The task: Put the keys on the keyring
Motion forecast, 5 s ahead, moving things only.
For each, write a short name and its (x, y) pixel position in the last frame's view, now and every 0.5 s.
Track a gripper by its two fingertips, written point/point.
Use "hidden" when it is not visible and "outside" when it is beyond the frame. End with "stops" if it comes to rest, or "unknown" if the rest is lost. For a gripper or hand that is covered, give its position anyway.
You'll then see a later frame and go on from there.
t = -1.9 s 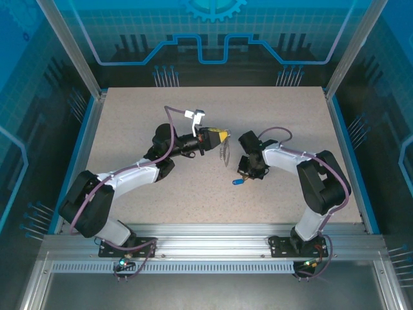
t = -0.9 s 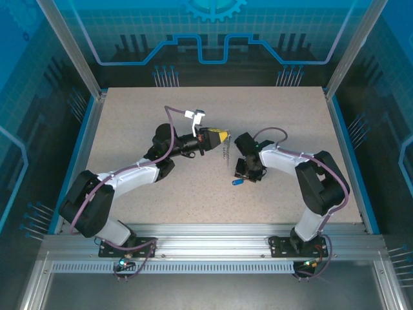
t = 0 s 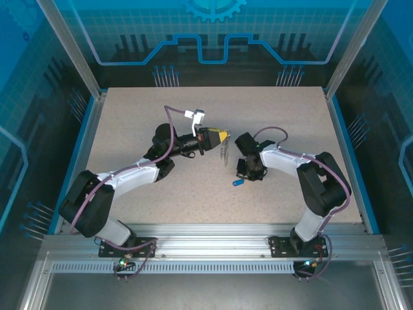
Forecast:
key with blue tag: (241, 181) (241, 181) (241, 181) (241, 181) (242, 176) (245, 163) (249, 143) (245, 145) (240, 144) (236, 144) (235, 145)
robot's left gripper: (226, 133)/(226, 134) (226, 133)/(226, 134) (226, 133)/(226, 133) (226, 133)/(226, 133) (226, 133)/(226, 133) (227, 135)/(227, 135) (226, 136)/(226, 136) (227, 135)/(227, 136) (228, 136)/(228, 136) (230, 138)/(230, 139) (231, 140)/(231, 141)
robot's right gripper: (244, 177)/(246, 178) (245, 178)/(247, 179) (245, 178)/(246, 178) (244, 177)/(245, 177) (245, 177)/(245, 177) (246, 163)/(247, 163) (249, 136)/(250, 136) (251, 136)/(251, 136) (242, 135)/(242, 135) (236, 136)/(236, 136) (235, 134)/(236, 134)

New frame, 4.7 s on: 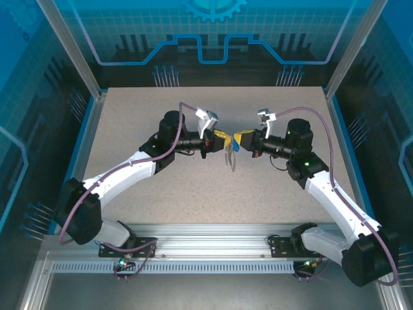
key with blue tag: (235, 145) (235, 145) (235, 145) (235, 145) (235, 141) (237, 134) (240, 130) (238, 130) (237, 130) (237, 133) (236, 135)
keyring with metal plate: (230, 154) (230, 154) (230, 153) (230, 153) (230, 149) (232, 144) (234, 141) (234, 141) (232, 141) (232, 143) (231, 146)
robot's left gripper: (230, 140)/(231, 140) (230, 140)/(230, 140) (229, 138)/(230, 138) (230, 137)/(230, 137) (231, 134)/(231, 134) (233, 127)/(233, 128) (234, 124)/(235, 125) (234, 124)/(234, 124) (234, 123)/(234, 124) (233, 127)/(233, 128) (233, 127)/(234, 130)
robot's right gripper: (236, 135)/(236, 135) (235, 134)/(235, 134) (237, 136)/(237, 136) (237, 137)/(237, 137) (236, 138)/(237, 137) (248, 131)/(252, 130) (242, 124)/(245, 122) (239, 122)/(240, 121) (238, 122)/(239, 121) (238, 125)/(238, 124) (237, 126)/(237, 126)

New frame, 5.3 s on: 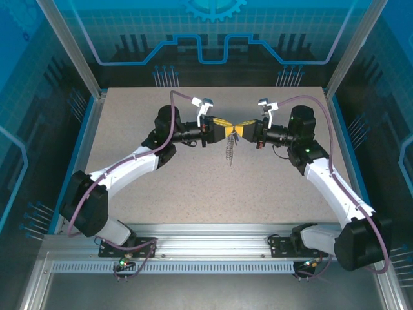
key with blue tag: (236, 137) (236, 138) (237, 139) (237, 137) (238, 132) (238, 130) (237, 128) (234, 129) (234, 127) stops
keyring with metal plate: (230, 147) (231, 148) (231, 148) (232, 147) (233, 143) (232, 141) (231, 140) (222, 139) (224, 137) (227, 134) (228, 136)
robot's left gripper: (231, 126)/(232, 129) (232, 127)/(233, 129) (233, 129)/(234, 130) (234, 130)/(234, 130) (234, 124)/(234, 124) (234, 121)/(234, 121) (234, 120)/(234, 120) (233, 120)/(234, 121) (233, 120)/(233, 120) (231, 116)/(231, 116) (229, 113)/(229, 114)
robot's right gripper: (236, 128)/(237, 128) (237, 128)/(237, 128) (237, 129)/(237, 128) (238, 128)/(239, 126) (250, 130)/(254, 127) (241, 137)/(246, 133) (236, 131)/(237, 130) (232, 138)/(232, 138) (227, 142)/(230, 138) (246, 138)/(250, 134) (241, 118)/(245, 116)

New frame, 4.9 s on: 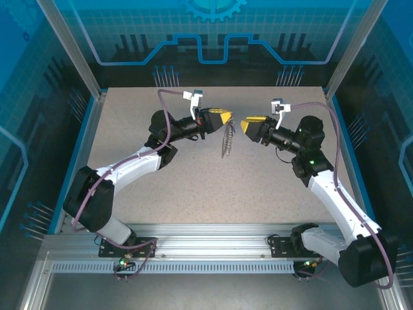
robot's left gripper: (229, 114)/(230, 114) (229, 112)/(229, 112) (229, 112)/(229, 112) (229, 112)/(229, 112) (229, 111)/(229, 112) (229, 111)/(230, 112) (223, 110)/(225, 115) (223, 106)/(226, 113) (226, 115)/(228, 120) (227, 117)/(228, 121) (228, 118)/(229, 121)
robot's right gripper: (242, 122)/(247, 119) (236, 113)/(239, 110) (233, 112)/(236, 110) (233, 112)/(235, 111) (233, 113)/(233, 113) (232, 114)/(232, 114) (237, 115)/(237, 114) (235, 115)/(235, 115) (233, 119)/(233, 119) stops

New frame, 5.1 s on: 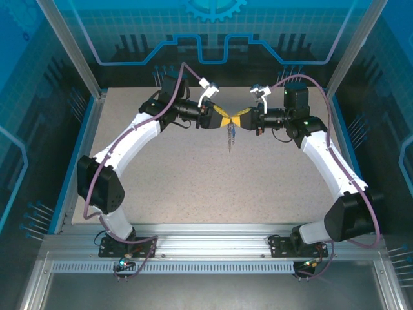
key with blue tag: (233, 131) (234, 131) (234, 129) (235, 127) stops
robot's left gripper: (229, 119)/(229, 122) (230, 120)/(230, 121) (231, 123)/(231, 123) (230, 115)/(230, 115) stops
robot's right gripper: (233, 119)/(233, 119) (233, 119)/(233, 119) (238, 117)/(241, 112) (242, 132)/(250, 129) (235, 135)/(244, 129) (231, 131)/(239, 126) (232, 130)/(232, 130) (223, 137)/(223, 137) (226, 142)/(232, 138) (241, 126)/(247, 123) (238, 112)/(243, 110)

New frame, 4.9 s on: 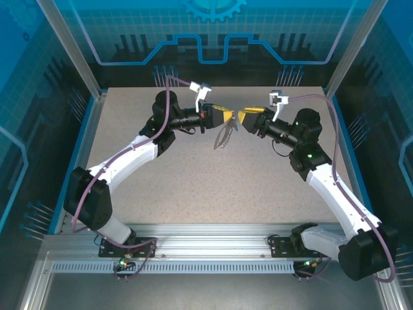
keyring with metal plate: (224, 132) (228, 132) (232, 132) (231, 132) (230, 127) (230, 129) (229, 132) (228, 132) (227, 132) (228, 132) (230, 131)
robot's left gripper: (231, 113)/(231, 114) (231, 113)/(231, 113) (231, 113)/(231, 113) (231, 113)/(231, 113) (226, 108)/(229, 112) (222, 98)/(225, 106) (224, 107)/(226, 113) (226, 109)/(227, 114) (230, 112)/(231, 115) (231, 116)/(231, 116) (232, 117)/(232, 117)
robot's right gripper: (240, 113)/(245, 110) (236, 111)/(240, 108) (235, 114)/(237, 113) (234, 114)/(234, 114) (235, 109)/(235, 109) (235, 112)/(235, 112) (234, 116)/(234, 116) (233, 116)/(234, 116) (233, 116)/(233, 116) (233, 116)/(234, 116) (243, 113)/(246, 109)

